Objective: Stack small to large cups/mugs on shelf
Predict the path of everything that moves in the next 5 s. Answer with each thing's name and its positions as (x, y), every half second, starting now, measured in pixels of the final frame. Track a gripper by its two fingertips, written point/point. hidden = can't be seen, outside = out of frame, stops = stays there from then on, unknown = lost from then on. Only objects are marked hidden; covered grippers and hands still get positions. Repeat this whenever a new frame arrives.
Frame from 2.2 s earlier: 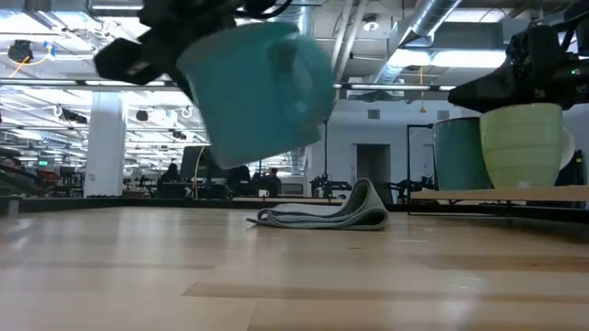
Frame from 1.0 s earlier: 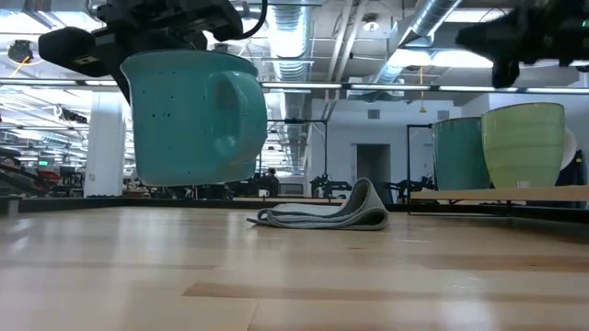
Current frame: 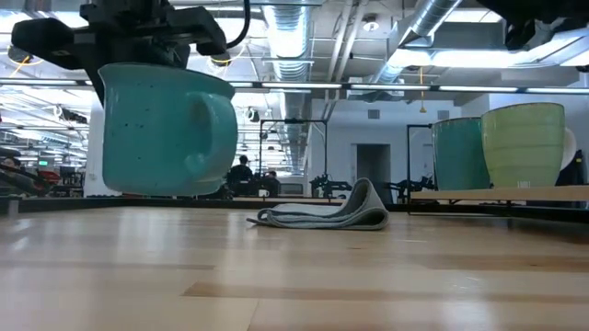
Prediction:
teal speckled mug: (168, 130) (176, 145) (184, 168) (199, 171) (216, 172) (273, 169) (356, 164) (357, 170) stops
robot's left gripper: (122, 126)/(124, 126) (119, 145)/(121, 145) (134, 161)/(138, 161) (148, 161)/(155, 160) (151, 161)/(165, 159) (212, 152)/(252, 133) (298, 109)/(335, 71) (286, 124)/(322, 92) (269, 127)/(307, 96) (179, 122)/(205, 110) (247, 7)/outside
robot's right gripper: outside outside outside/(476, 0) outside/(476, 0) outside/(476, 3) outside/(476, 3) outside/(475, 4) stops

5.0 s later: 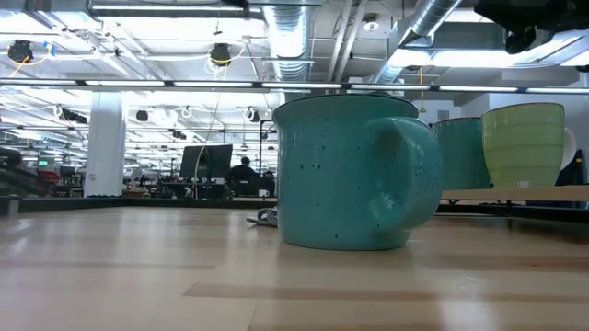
robot's left gripper: (247, 7)/outside outside (215, 11)/outside (167, 55)/(154, 45) (153, 52)/(133, 39) (151, 57)/(129, 45) (153, 57)/(134, 46) (155, 59)/(136, 51) (156, 69)/(139, 63) (155, 72)/(138, 68) (156, 79)/(141, 76)
robot's right gripper: (479, 0)/(475, 7) (476, 5)/(473, 11) (475, 15)/(472, 20) (467, 30)/(467, 35) (467, 30)/(466, 35) (466, 11)/(465, 15) (439, 4)/(439, 9) outside (388, 7)/(392, 14) (360, 43)/(364, 50) (352, 89)/(358, 94)

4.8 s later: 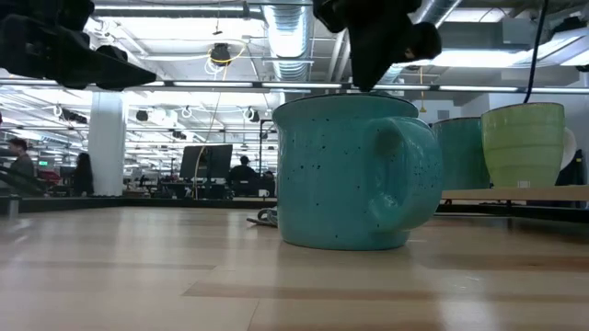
robot's left gripper: (155, 78)/(139, 75) (155, 80)/(141, 78) (155, 82)/(140, 80) (155, 82)/(140, 80) (154, 86)/(139, 84) (154, 86)/(139, 85) stops
robot's right gripper: (355, 82)/(360, 87) (347, 81)/(352, 85) (345, 80)/(353, 86) (338, 71)/(357, 91) (343, 87)/(359, 101) (340, 91)/(352, 101) (327, 84)/(339, 95) (327, 79)/(339, 92) (327, 78)/(339, 92) (334, 88)/(347, 100) (334, 89)/(349, 102)

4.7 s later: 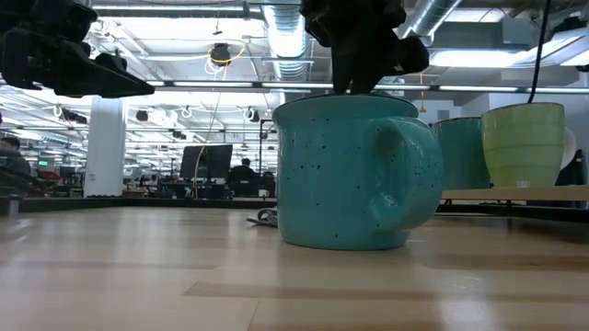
teal speckled mug: (353, 172) (353, 172) (353, 172) (353, 172) (353, 172) (353, 172) (350, 170) (363, 146) (376, 121) (388, 97) (449, 63)
robot's left gripper: (153, 90)/(137, 89) (153, 90)/(137, 89) (152, 93)/(136, 92) (152, 94)/(136, 94) (151, 93)/(135, 93) (151, 95)/(135, 94) stops
robot's right gripper: (335, 90)/(350, 102) (331, 89)/(349, 104) (322, 80)/(345, 104) (336, 107)/(359, 125) (353, 150)/(373, 160) (353, 152)/(359, 155) (352, 149)/(353, 150) (355, 137)/(355, 138) (372, 102)/(372, 102) (372, 76)/(372, 76) (426, 48)/(426, 48)

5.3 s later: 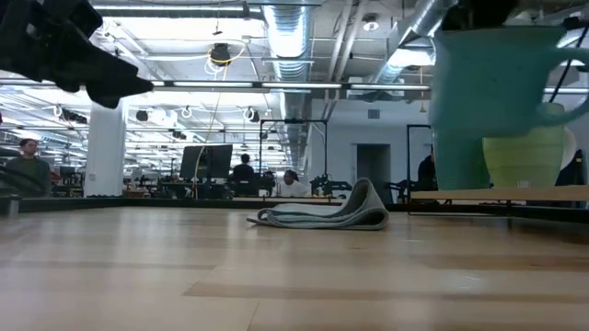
teal speckled mug: (502, 82) (572, 98) hidden hidden hidden hidden (587, 129) stops
robot's left gripper: (152, 87)/(137, 74) (157, 83)/(148, 68) (158, 86)/(152, 70) (157, 88)/(152, 69) (157, 90)/(153, 72) (156, 92)/(153, 75) (156, 95)/(152, 78) stops
robot's right gripper: (472, 62)/(472, 62) (543, 79)/(542, 80) (582, 83)/(581, 83) outside outside (577, 108)/(562, 111) (572, 110)/(552, 114) (574, 110)/(553, 114) (560, 108)/(540, 112) (555, 107)/(534, 110) (552, 107)/(538, 109)

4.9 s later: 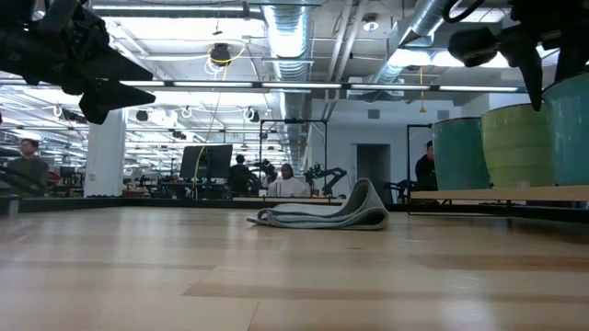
robot's right gripper: (553, 107)/(537, 109) (549, 106)/(536, 108) (548, 106)/(535, 108) (548, 106)/(535, 107) (553, 106)/(540, 107) (553, 106)/(540, 107) (560, 105)/(529, 108) (579, 105)/(523, 111) (583, 64)/(524, 77) outside outside

